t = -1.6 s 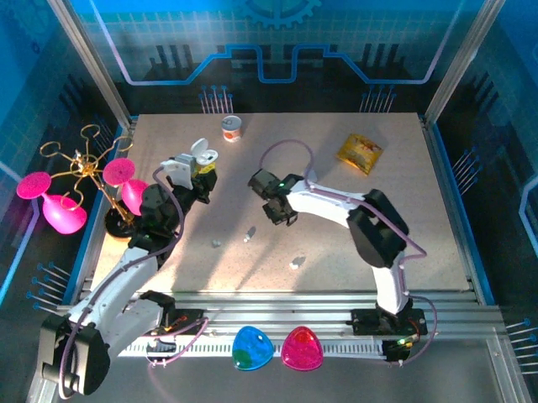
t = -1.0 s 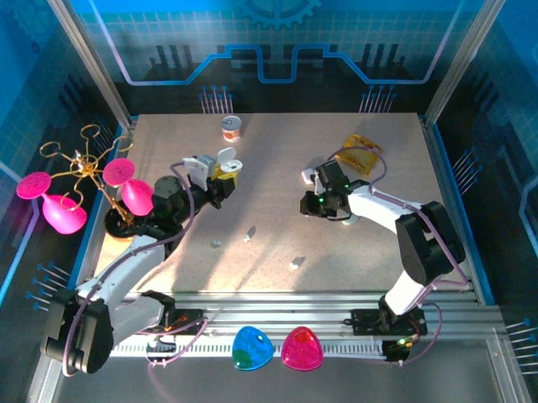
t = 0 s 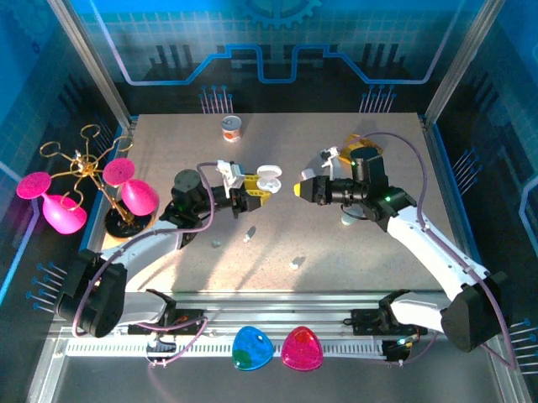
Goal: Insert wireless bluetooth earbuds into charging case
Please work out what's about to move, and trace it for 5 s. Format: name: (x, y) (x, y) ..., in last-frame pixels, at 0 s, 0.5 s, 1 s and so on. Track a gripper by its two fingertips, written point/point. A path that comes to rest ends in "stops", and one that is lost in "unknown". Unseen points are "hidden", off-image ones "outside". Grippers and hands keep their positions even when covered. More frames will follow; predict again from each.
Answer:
white earbud: hidden hidden (279, 189) (279, 188) (280, 186) (275, 180) (273, 180) (272, 181) (268, 180) stops
right gripper: (294, 191)/(295, 187) (286, 190)/(287, 186) (279, 189)/(280, 185) (279, 188)/(282, 183) (288, 196)/(298, 187) (307, 240)/(314, 231) (300, 257)/(307, 246) (294, 269)/(301, 258) (292, 264)/(297, 255) stops

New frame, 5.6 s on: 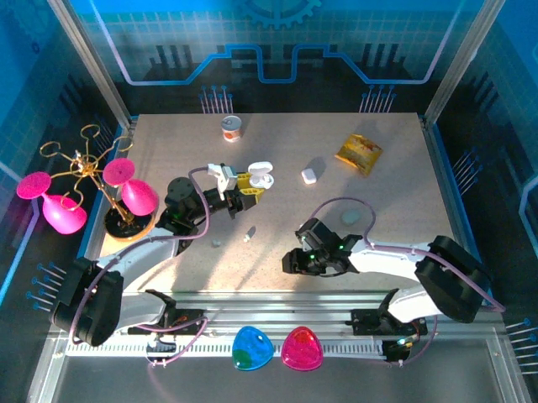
white oval charging case: (261, 176) (259, 175) (257, 174) (244, 166) (240, 164) (240, 165) (240, 165) (241, 165) (253, 170) (265, 177) (268, 180)
white earbud: (266, 179) (265, 177) (263, 177) (249, 168) (246, 167) (246, 167) (246, 167) (247, 168) (259, 173) (270, 179) hidden
left gripper: (256, 175)/(264, 190) (254, 175)/(262, 188) (252, 174)/(260, 187) (239, 168)/(249, 179) (236, 167)/(246, 178) (236, 167)/(246, 178) (236, 167)/(246, 178) (237, 168)/(247, 178) (249, 172)/(258, 184) (260, 177)/(268, 191) (263, 180)/(270, 194)
right gripper: (287, 271)/(293, 262) (286, 268)/(291, 260) (286, 265)/(289, 257) (285, 266)/(288, 258) (284, 267)/(288, 260) (284, 267)/(287, 261) (284, 267)/(287, 262) (279, 255)/(281, 251) (273, 225)/(275, 221) (265, 201)/(267, 197) (260, 191)/(262, 186)

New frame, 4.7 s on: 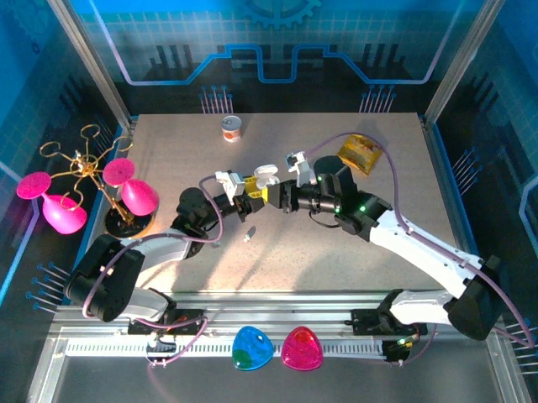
white oval charging case: (267, 179) (268, 180) (268, 181) (268, 181) (269, 185) (271, 192) (270, 192) (268, 190) (266, 190) (266, 190) hidden
white earbud: (272, 181) hidden hidden hidden hidden (276, 194) (276, 195) hidden hidden hidden hidden
left gripper: (262, 179)/(270, 192) (263, 180)/(271, 194) (263, 181)/(271, 195) (263, 181)/(271, 195) (264, 184)/(271, 198) (266, 188)/(272, 204) (265, 187)/(271, 203) (264, 185)/(270, 200) (263, 185)/(270, 200) (259, 185)/(270, 209) (253, 195)/(268, 223)
right gripper: (261, 195)/(263, 191) (259, 188)/(261, 184) (259, 187)/(261, 183) (259, 187)/(262, 182) (265, 181)/(268, 175) (274, 175)/(276, 171) (270, 187)/(271, 183) (262, 195)/(265, 188) (259, 197)/(264, 185) (266, 196)/(271, 183) (286, 194)/(290, 182)

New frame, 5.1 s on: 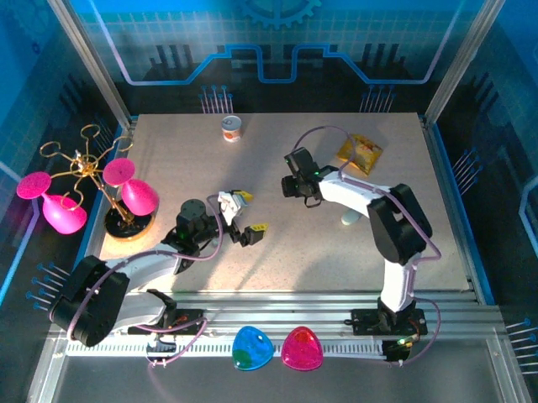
mint green charging case: (351, 217) (351, 217) (351, 217) (351, 217) (351, 217) (350, 215) (345, 209) (329, 207) (324, 208) (320, 206) (299, 195)
left gripper: (252, 196)/(267, 226) (251, 197)/(267, 226) (262, 199)/(277, 228) (276, 200)/(289, 232) (285, 201)/(297, 233) (288, 202)/(300, 234) (301, 204)/(312, 234) (316, 202)/(325, 225) (320, 202)/(326, 219) (316, 201)/(323, 215) (294, 191)/(301, 205)
right gripper: (290, 193)/(293, 182) (286, 192)/(289, 181) (309, 203)/(306, 190) (339, 217)/(329, 203) (357, 225)/(342, 210) (356, 223)/(342, 209) (351, 215)/(340, 204) (334, 212)/(324, 201) (330, 212)/(320, 201) (323, 207)/(320, 195) (312, 205)/(326, 189)

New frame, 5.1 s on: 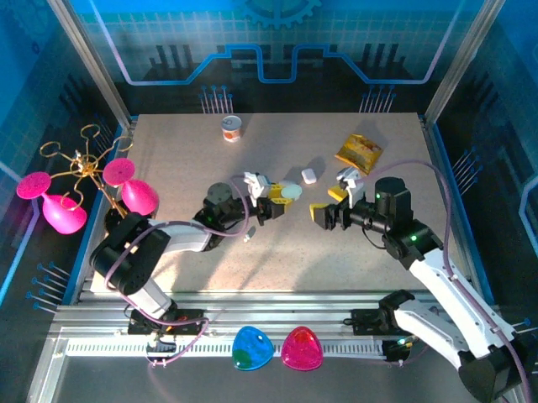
mint green charging case: (291, 191) (290, 205) (288, 212) (286, 210) (284, 208) (284, 207) (284, 206) stops
left gripper: (287, 187)/(293, 201) (285, 199)/(288, 214) (285, 204)/(285, 221) (285, 201)/(285, 220) stops
right gripper: (310, 207)/(328, 191) (298, 223)/(303, 200) (286, 221)/(292, 201) (283, 217)/(289, 201) (280, 214)/(287, 200) (280, 212)/(287, 199) (280, 211)/(287, 199) (286, 204)/(294, 188) (292, 197)/(302, 176) (295, 193)/(307, 173) (297, 189)/(312, 169)

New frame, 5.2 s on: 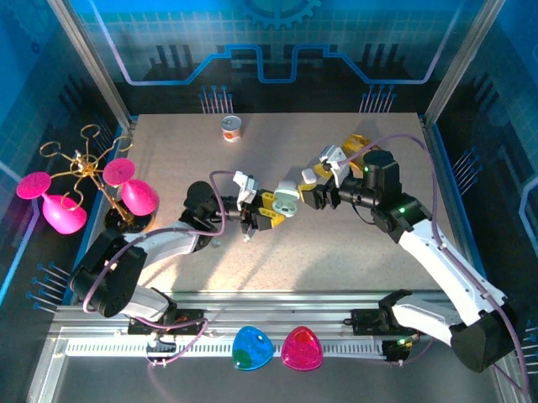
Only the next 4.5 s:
mint green charging case: (286, 202) (276, 192) (265, 182) (260, 179) stops
left gripper: (282, 200)/(285, 217) (272, 191)/(277, 207) (262, 182)/(268, 197) (256, 178)/(263, 194) stops
right gripper: (298, 187)/(314, 168) (289, 202)/(300, 187) (280, 216)/(287, 206) (261, 229)/(265, 220) (249, 234)/(253, 225) (247, 238)/(250, 229) (246, 241)/(249, 233) (244, 243)/(247, 236) (243, 243)/(245, 238) (251, 242)/(253, 237)

